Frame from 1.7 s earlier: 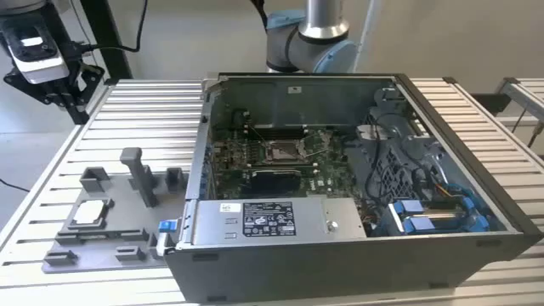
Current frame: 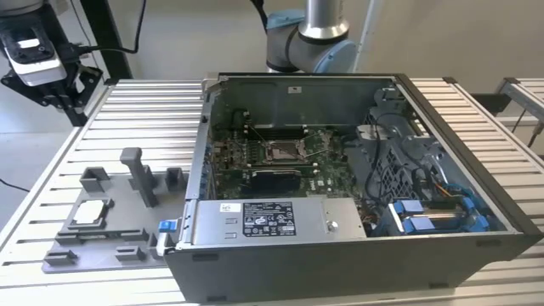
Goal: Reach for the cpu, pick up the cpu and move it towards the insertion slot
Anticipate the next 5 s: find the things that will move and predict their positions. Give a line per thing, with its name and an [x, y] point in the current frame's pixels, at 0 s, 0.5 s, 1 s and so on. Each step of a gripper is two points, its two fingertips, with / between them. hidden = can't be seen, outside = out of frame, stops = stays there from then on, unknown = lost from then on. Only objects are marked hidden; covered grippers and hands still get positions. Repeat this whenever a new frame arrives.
gripper: [79, 119]/[79, 119] [73, 124]/[73, 124] [67, 130]/[67, 130] [62, 132]/[62, 132] [59, 132]/[59, 132] [59, 132]/[59, 132] [59, 132]/[59, 132] [59, 132]/[59, 132] [65, 131]/[51, 131] [85, 126]/[24, 127] [86, 128]/[25, 128]

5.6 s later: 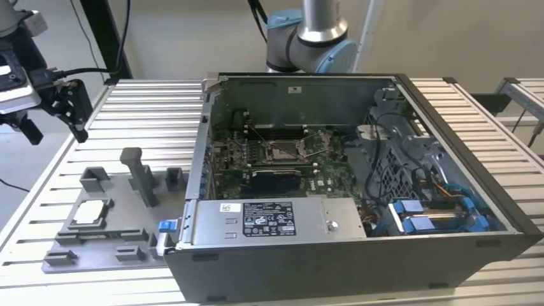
gripper: [86, 132]/[26, 132] [86, 135]/[27, 135] [88, 138]/[29, 138] [89, 140]/[30, 141] [90, 143]/[32, 144] [91, 146]/[34, 147] [93, 149]/[36, 150] [94, 152]/[38, 153] [95, 156]/[39, 157] [95, 160]/[39, 161] [95, 163]/[40, 164]

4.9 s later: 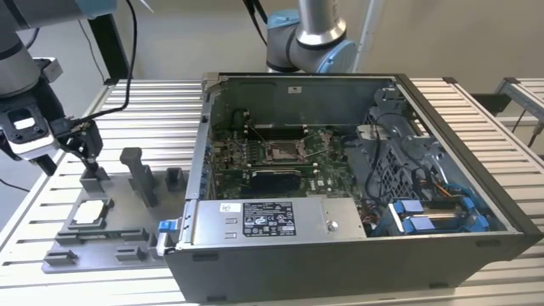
gripper: [95, 162]/[40, 164] [95, 166]/[40, 167] [95, 171]/[40, 172] [96, 176]/[41, 178] [97, 180]/[43, 182] [99, 184]/[46, 186] [101, 187]/[48, 189] [102, 191]/[50, 193] [103, 194]/[51, 196] [104, 196]/[52, 199] [105, 199]/[53, 202]

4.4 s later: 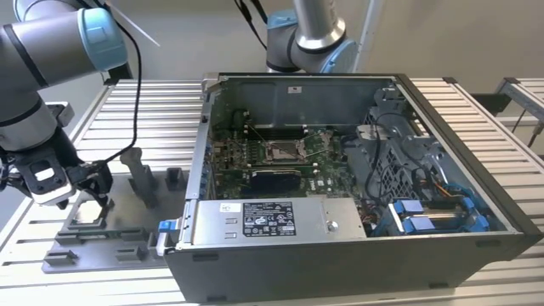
gripper: [104, 196]/[52, 199] [105, 198]/[53, 201] [106, 200]/[54, 203] [107, 201]/[56, 205] [107, 202]/[56, 205] [108, 203]/[57, 206] [108, 203]/[57, 207] [108, 204]/[57, 207] [108, 204]/[57, 207] [103, 205]/[64, 207] [86, 209]/[86, 209]

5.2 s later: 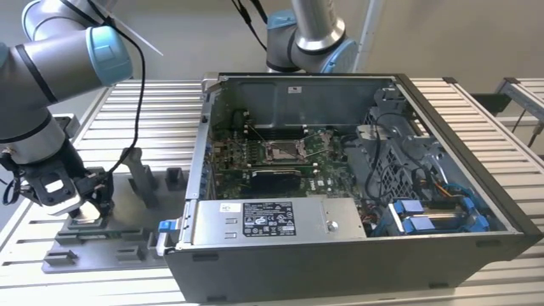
silver square CPU: [88, 212] [88, 212] [88, 211] [87, 209] [85, 207] [83, 206] [81, 203] [79, 201] [77, 198] [75, 196] [73, 193]
gripper: [86, 209]/[86, 209] [86, 209]/[86, 209] [86, 209]/[86, 209] [84, 207]/[84, 207] [83, 205]/[83, 205] [82, 203]/[82, 203] [82, 202]/[82, 202] [80, 199]/[80, 199] [78, 196]/[78, 196] [76, 194]/[76, 194] [75, 191]/[75, 191]

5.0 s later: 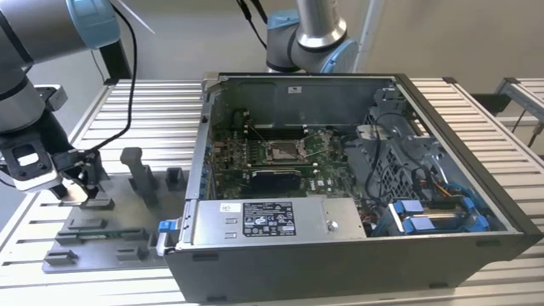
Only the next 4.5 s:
silver square CPU: [73, 193] [71, 191] [70, 188] [68, 186] [67, 184] [65, 182] [64, 180] [62, 178] [60, 175] [59, 173]
gripper: [75, 191]/[75, 191] [73, 189]/[73, 189] [72, 186]/[72, 186] [71, 185]/[71, 185] [70, 184]/[70, 184] [69, 181]/[69, 181] [67, 179]/[67, 179] [65, 176]/[65, 176] [63, 174]/[63, 174] [62, 171]/[62, 171]

